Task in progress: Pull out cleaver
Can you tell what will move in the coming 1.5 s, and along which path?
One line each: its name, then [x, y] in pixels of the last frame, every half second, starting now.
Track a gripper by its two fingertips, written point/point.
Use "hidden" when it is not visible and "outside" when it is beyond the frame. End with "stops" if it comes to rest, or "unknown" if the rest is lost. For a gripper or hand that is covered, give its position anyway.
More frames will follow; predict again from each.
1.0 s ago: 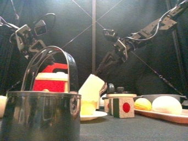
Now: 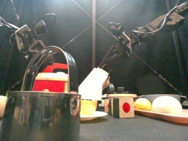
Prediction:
toy cleaver with white blade: [95, 75] [98, 74] [102, 70] [107, 66]
right gripper: [101, 67]/[99, 66] [103, 67]/[101, 65] [108, 63]/[105, 61] [112, 59]/[110, 57]

